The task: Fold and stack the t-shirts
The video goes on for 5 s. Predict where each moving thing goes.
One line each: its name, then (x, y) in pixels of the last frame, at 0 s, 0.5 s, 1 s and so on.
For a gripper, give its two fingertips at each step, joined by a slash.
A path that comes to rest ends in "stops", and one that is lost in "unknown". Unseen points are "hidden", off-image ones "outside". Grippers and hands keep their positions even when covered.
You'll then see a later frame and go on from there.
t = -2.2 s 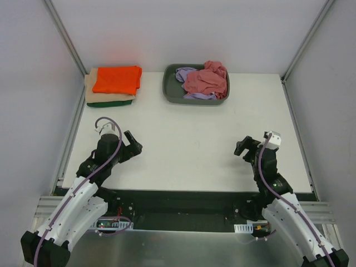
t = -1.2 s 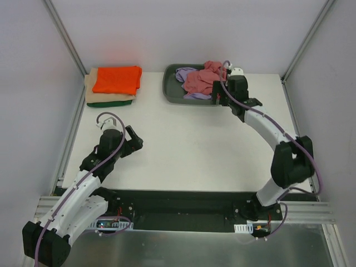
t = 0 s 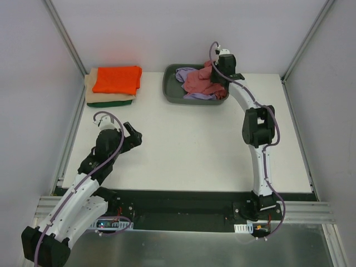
salmon-red t-shirt: (206, 80) (209, 70) (200, 91) (191, 116) (210, 136) (217, 140) (217, 140) (217, 140) (215, 137) (214, 134) (215, 133)
robot's left gripper: (123, 140)/(140, 134) (125, 142)/(141, 136) (124, 144)/(140, 138) (122, 152)/(138, 144) (126, 155)/(143, 147) (136, 154)/(152, 146) (135, 154)/(151, 146) (135, 154)/(151, 146) (139, 153)/(154, 145) (144, 151)/(158, 144) (147, 146)/(160, 140)
robot's right gripper: (212, 77)/(212, 77) (210, 40)/(210, 40) (186, 31)/(186, 31) (209, 65)/(209, 65) (239, 125)/(260, 127) (195, 155)/(212, 149) (189, 159)/(200, 156) (195, 161)/(197, 160) (215, 149)/(215, 149) (252, 137)/(252, 137) (265, 140)/(265, 140)

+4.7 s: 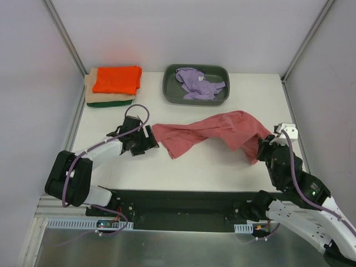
salmon-red t-shirt: (214, 133) (215, 134) (215, 134) (215, 134) (206, 131) (208, 130) (193, 145) (185, 157) stops
robot's left gripper: (145, 151)/(158, 146) (148, 132)/(161, 126) (149, 131)/(160, 123) (157, 129)/(158, 128) (150, 118)/(151, 117) (118, 96)/(118, 96) (123, 90)/(123, 90) (145, 125)/(145, 125) (146, 144)/(147, 144) (147, 129)/(157, 126) (137, 148)/(150, 142)
robot's right gripper: (261, 138)/(261, 138) (265, 141)/(265, 141) (264, 141)/(264, 141) (262, 141)/(262, 141) (263, 136)/(263, 136) (296, 111)/(296, 111) (280, 100)/(280, 100) (255, 121)/(255, 121) (258, 135)/(258, 135) (258, 137)/(258, 137) (257, 138)/(257, 138)

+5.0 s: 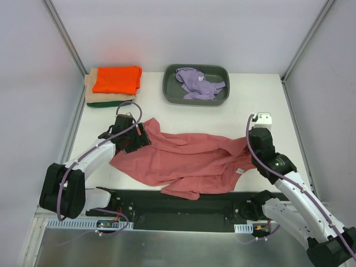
salmon-red t-shirt: (184, 160) (184, 160) (184, 160) (184, 159) (184, 159) (184, 160) (184, 160) (184, 160) (184, 160) (187, 150) (193, 131)
robot's left gripper: (138, 148)/(150, 143) (144, 145)/(150, 142) (148, 141)/(150, 140) (150, 134)/(150, 134) (145, 135)/(145, 135) (146, 132)/(146, 132) (164, 132)/(164, 132) (153, 142)/(159, 140) (149, 145)/(152, 144) (138, 128)/(139, 128) (90, 79)/(90, 78)
robot's right gripper: (257, 138)/(257, 138) (258, 138)/(258, 138) (258, 138)/(258, 138) (258, 139)/(258, 139) (257, 139)/(257, 139) (254, 140)/(254, 140) (254, 141)/(254, 141) (254, 141)/(254, 141) (254, 141)/(254, 141) (262, 133)/(262, 133) (314, 90)/(314, 90)

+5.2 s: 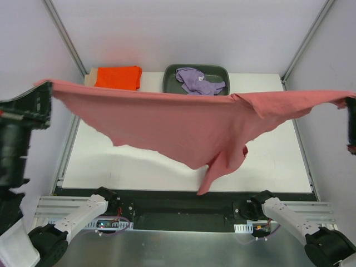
salmon-red t-shirt: (195, 123) (184, 139) (186, 150) (190, 159) (189, 161) (188, 166) stops
robot's left gripper: (50, 78)/(50, 78) (22, 70)/(23, 70) (131, 85)/(132, 85) (144, 107)/(144, 106) (140, 107)/(140, 106) (135, 120)/(135, 120) (133, 127)/(134, 127) (128, 129)/(134, 127) (125, 130)/(143, 125) (126, 153)/(142, 145) (125, 156)/(142, 148)
robot's right gripper: (351, 92)/(351, 92) outside (255, 81)/(255, 81) (244, 105)/(244, 105) (247, 112)/(247, 112) (248, 135)/(248, 135) (244, 150)/(244, 150) (240, 163)/(240, 163) (232, 164)/(245, 165) (208, 167)/(221, 160) (213, 163)/(219, 158)

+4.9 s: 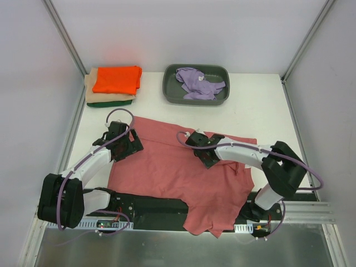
salmon-red t-shirt: (186, 168) (186, 168) (186, 168) (186, 168) (186, 168) (187, 165) (188, 159) (189, 153) stops
robot's left gripper: (125, 156)/(142, 148) (125, 156)/(142, 148) (125, 156)/(142, 148) (125, 155)/(142, 147) (126, 155)/(142, 147) (128, 154)/(145, 146) (130, 146)/(147, 138) (129, 143)/(146, 135) (116, 156)/(132, 144) (117, 178)/(124, 171) (120, 176)/(120, 176)
robot's right gripper: (212, 163)/(218, 158) (215, 163)/(218, 160) (215, 162)/(215, 162) (205, 165)/(205, 165) (199, 166)/(215, 158) (220, 162)/(238, 165) (222, 140)/(239, 143) (223, 131)/(240, 132) (238, 134)/(256, 140) (234, 149)/(251, 155) (233, 153)/(250, 159)

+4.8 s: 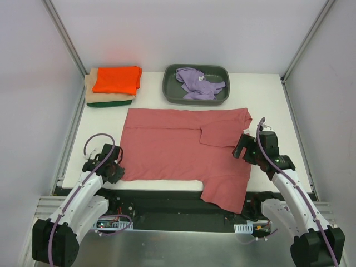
robot's left gripper: (120, 177)/(121, 176) (120, 174)/(120, 174) (120, 174)/(120, 174) (120, 174)/(120, 174) (120, 174)/(120, 173) (120, 173)/(120, 173) (120, 171)/(120, 170) (120, 167)/(120, 167) stops
robot's right gripper: (234, 152)/(251, 158) (216, 171)/(235, 169) (224, 199)/(236, 198) (226, 207)/(234, 206) (227, 207)/(235, 205) (231, 207)/(235, 206) (229, 191)/(229, 191) (225, 179)/(228, 179) (218, 194)/(229, 191) (225, 194)/(228, 194) (227, 183)/(227, 183)

